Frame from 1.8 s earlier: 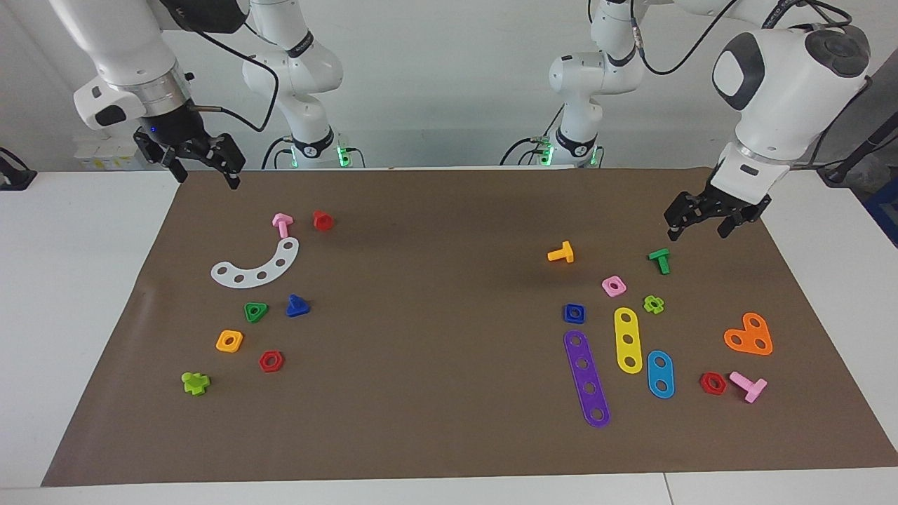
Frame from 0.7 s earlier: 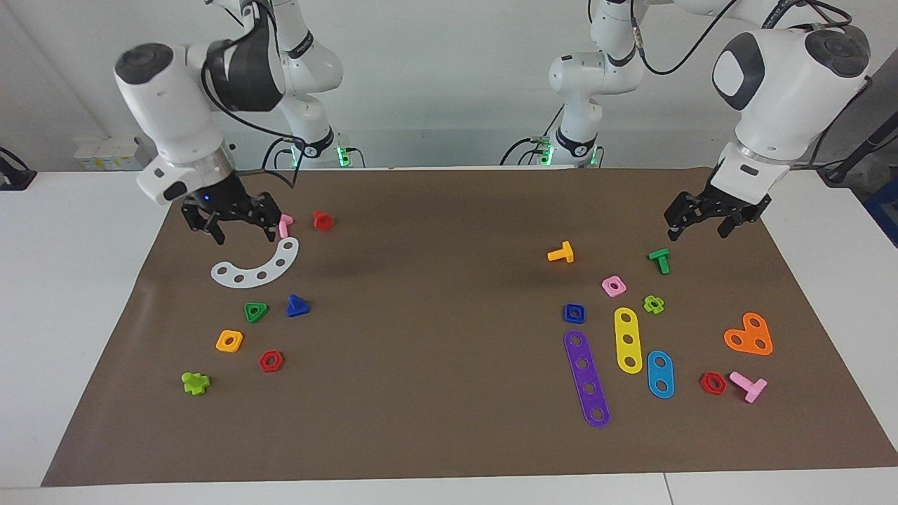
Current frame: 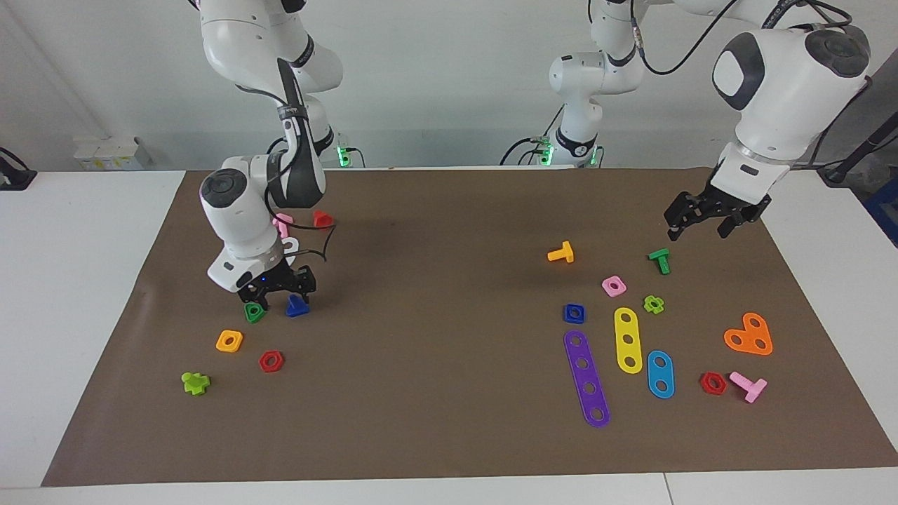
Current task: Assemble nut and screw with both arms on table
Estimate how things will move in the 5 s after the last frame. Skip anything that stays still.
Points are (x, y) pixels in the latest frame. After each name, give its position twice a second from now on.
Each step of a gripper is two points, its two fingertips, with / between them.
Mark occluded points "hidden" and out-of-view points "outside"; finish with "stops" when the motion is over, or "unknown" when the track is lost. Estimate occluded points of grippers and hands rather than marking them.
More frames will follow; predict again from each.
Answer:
blue triangular-head screw: (297, 306) (297, 306) (297, 306) (309, 306) (373, 297) (453, 297) (459, 309) stops
robot's left gripper: (675, 236)/(722, 233) (675, 236)/(722, 233) (675, 236)/(722, 233) (675, 236)/(721, 232) (673, 230)/(720, 227) (639, 241)/(685, 241) (618, 274)/(660, 276) (568, 305)/(605, 309) (559, 312)/(591, 322) (559, 307)/(586, 317) (560, 308)/(584, 316)
robot's right gripper: (267, 307)/(305, 301) (285, 307)/(304, 303) (287, 308)/(303, 304) (291, 309)/(299, 307) (369, 297)/(378, 296) (449, 299)/(457, 298) (453, 310)/(463, 309) (420, 295)/(461, 296) (298, 273)/(343, 279) (202, 212)/(251, 218) (182, 181)/(233, 186)

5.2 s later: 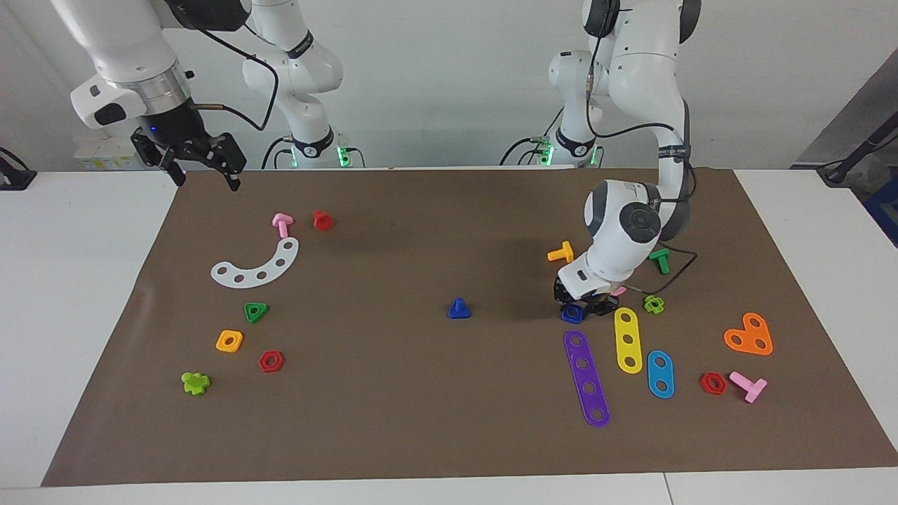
blue square nut: (571, 314) (572, 318) (523, 311) (473, 302) (461, 297) stops
robot's left gripper: (564, 309)/(582, 315) (564, 313)/(583, 318) (506, 305)/(525, 308) (457, 297)/(476, 301) (450, 294)/(470, 297) (448, 293)/(467, 296) (449, 294)/(467, 297) (447, 297)/(466, 300) (440, 296)/(477, 301) (526, 320)/(567, 318) (649, 303)/(692, 300)

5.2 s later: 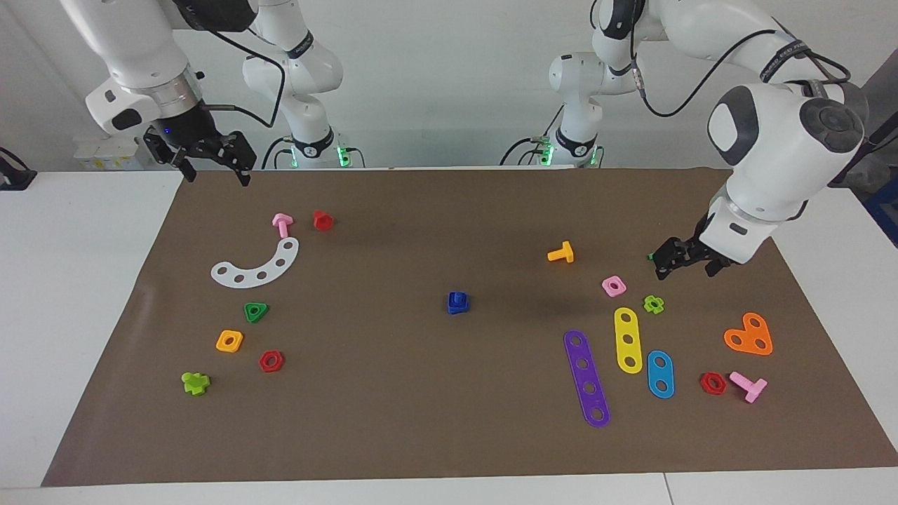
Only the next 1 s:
robot's left gripper: (663, 275)/(708, 271) (662, 232)/(710, 230) (664, 214)/(713, 211)

